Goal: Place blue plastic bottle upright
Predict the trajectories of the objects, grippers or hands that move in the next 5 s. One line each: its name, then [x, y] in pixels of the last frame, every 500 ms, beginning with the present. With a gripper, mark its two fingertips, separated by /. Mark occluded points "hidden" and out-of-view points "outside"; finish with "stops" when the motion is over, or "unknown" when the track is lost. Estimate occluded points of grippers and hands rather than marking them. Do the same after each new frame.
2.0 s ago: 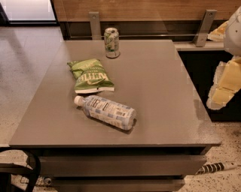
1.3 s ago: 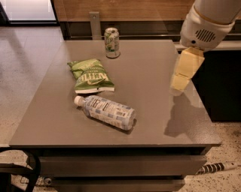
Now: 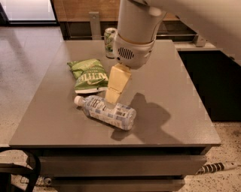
blue plastic bottle: [107, 112] [107, 112] [107, 112] [107, 112] [107, 112] [107, 112] [106, 112] [105, 113] [105, 113] [106, 110] [116, 95]
robot gripper: [110, 107]/[126, 57] [103, 111]/[122, 63] [96, 116]/[117, 69] [92, 122]/[118, 75] [88, 127]/[119, 81] [87, 132]/[117, 89] [92, 128]/[111, 98] [96, 123]/[108, 104] [96, 124]/[108, 104] [98, 120]/[109, 101] [106, 105]/[117, 87]

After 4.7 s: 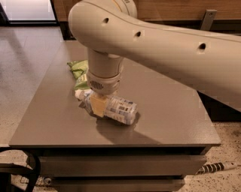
blue plastic bottle: [108, 106] [120, 90] [127, 79] [129, 72] [130, 66] [129, 65] [127, 66] [125, 71] [125, 75] [124, 80] [123, 85]
robot gripper: [99, 117]/[111, 97] [109, 100]/[120, 82] [117, 88]/[125, 71] [119, 81]/[126, 63] [120, 75]/[127, 58] [119, 75]/[127, 56] [118, 78]/[126, 57] [117, 83]/[125, 62] [117, 85]/[126, 66] [115, 89]/[125, 72] [114, 93]/[125, 77]

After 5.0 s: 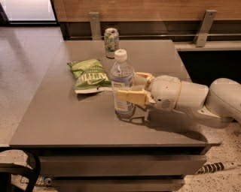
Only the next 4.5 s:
blue plastic bottle: [123, 85] [124, 88] [123, 87] [123, 87] [123, 87] [123, 87] [123, 87] [119, 88] [107, 89] [106, 89]
robot gripper: [114, 93]/[125, 77] [114, 96]/[126, 81] [114, 95]/[125, 81] [114, 95]/[125, 81] [114, 95]/[125, 81] [114, 96]/[125, 81] [114, 96]/[125, 81] [113, 100]/[128, 79] [112, 113]/[137, 73] [112, 113]/[137, 73]

